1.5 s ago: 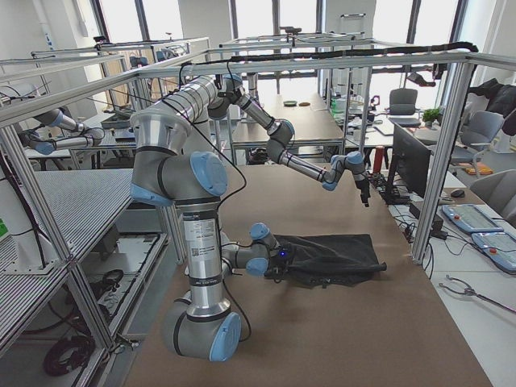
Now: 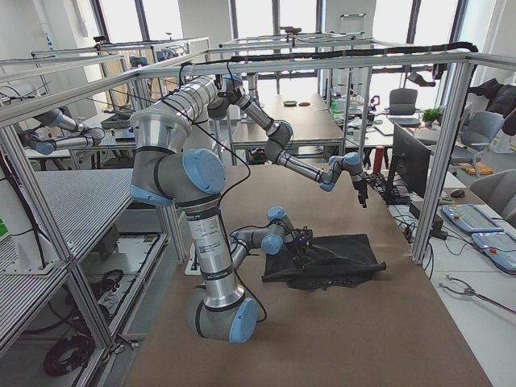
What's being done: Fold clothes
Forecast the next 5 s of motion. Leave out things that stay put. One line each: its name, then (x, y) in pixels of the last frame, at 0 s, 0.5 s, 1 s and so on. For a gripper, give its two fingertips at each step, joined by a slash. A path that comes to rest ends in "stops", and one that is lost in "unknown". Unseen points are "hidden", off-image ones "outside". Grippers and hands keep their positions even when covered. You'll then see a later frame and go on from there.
left gripper: (305, 271)/(303, 267) (318, 275)/(316, 271) (324, 278)/(323, 274) (326, 280)/(325, 277) (328, 283)/(326, 280) (330, 283)/(328, 281) (331, 284)/(329, 281) (325, 278)/(323, 275) (304, 263)/(303, 259) (282, 265)/(281, 261) (272, 270)/(272, 266)

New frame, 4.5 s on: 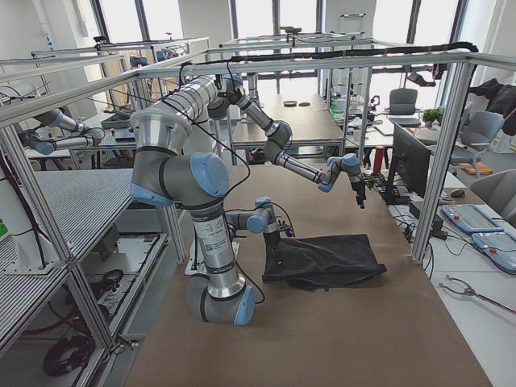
left gripper: (281, 265)/(280, 261) (272, 270)/(272, 266) (271, 273)/(271, 269) (270, 276)/(270, 272) (270, 277)/(270, 274) (270, 275)/(269, 273) (270, 273)/(269, 271) (270, 270)/(269, 269) (266, 274)/(265, 273) (262, 279)/(260, 277) (269, 282)/(268, 280)

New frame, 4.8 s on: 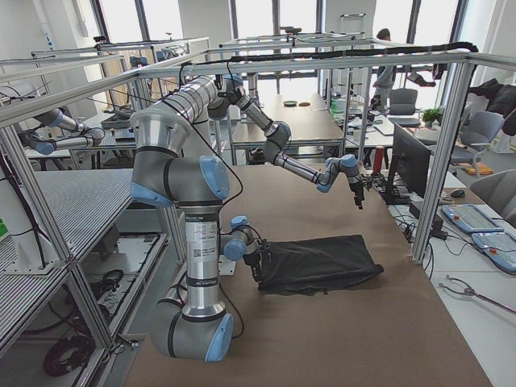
left gripper: (260, 281)/(258, 280) (280, 284)/(278, 281) (300, 286)/(299, 283) (313, 295)/(311, 291) (324, 304)/(322, 301) (330, 302)/(328, 299) (334, 295)/(332, 292) (337, 287)/(335, 286) (348, 292)/(346, 290) (364, 304)/(362, 302) (360, 303)/(357, 301)
right gripper: (361, 210)/(358, 206) (361, 210)/(358, 206) (361, 210)/(358, 206) (361, 210)/(358, 207) (360, 210)/(357, 207) (360, 210)/(357, 207) (360, 210)/(357, 207) (360, 210)/(357, 207) (360, 210)/(357, 207) (359, 210)/(356, 207) (344, 216)/(341, 213)

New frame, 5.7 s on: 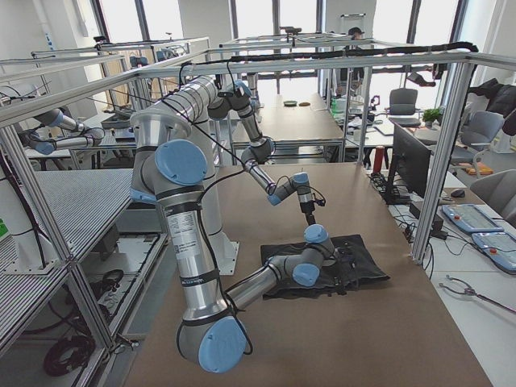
left gripper: (344, 294)/(339, 293) (343, 294)/(338, 292) (342, 294)/(337, 292) (340, 293)/(336, 292) (335, 293)/(331, 291) (330, 292)/(326, 290) (324, 291)/(321, 288) (310, 289)/(306, 285) (300, 288)/(297, 283) stops
right gripper: (314, 230)/(311, 227) (306, 235)/(304, 232) (299, 240)/(297, 237) (293, 244)/(291, 240) (293, 238)/(292, 235) (294, 233)/(292, 230) (294, 228)/(292, 226) (279, 230)/(275, 228) (269, 234)/(264, 232) (268, 239)/(262, 237) (270, 240)/(264, 238)

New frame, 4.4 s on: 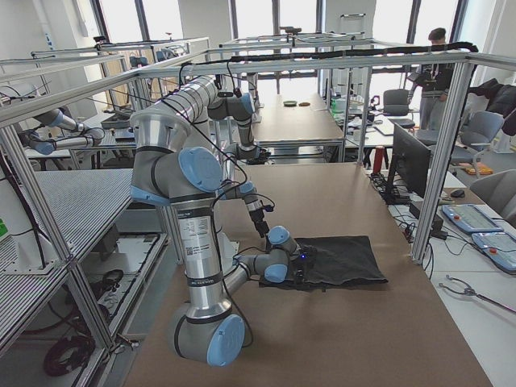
left gripper: (299, 289)/(296, 284) (299, 289)/(295, 284) (298, 290)/(295, 285) (298, 290)/(294, 286) (298, 291)/(294, 286) (298, 291)/(294, 286) (298, 291)/(294, 286) (293, 291)/(290, 286) (285, 290)/(282, 286) (277, 290)/(274, 286) (272, 288)/(269, 285)

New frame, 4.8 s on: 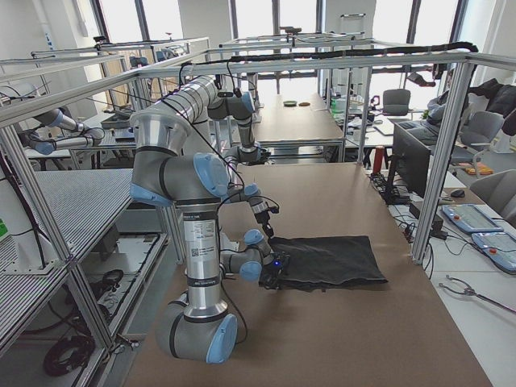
left gripper: (272, 289)/(269, 286) (272, 287)/(269, 285) (272, 284)/(269, 283) (270, 281)/(267, 279) (260, 273)/(258, 271) (269, 266)/(267, 264) (286, 260)/(284, 258) (303, 254)/(301, 253) (314, 260)/(311, 257) (325, 265)/(322, 262) (334, 269)/(330, 265)
right gripper: (272, 241)/(269, 239) (272, 241)/(269, 239) (272, 240)/(269, 238) (273, 237)/(271, 236) (269, 225)/(267, 224) (281, 218)/(279, 217) (300, 215)/(298, 214) (319, 212)/(316, 211) (333, 217)/(329, 214) (347, 222)/(341, 217) (357, 225)/(350, 219)

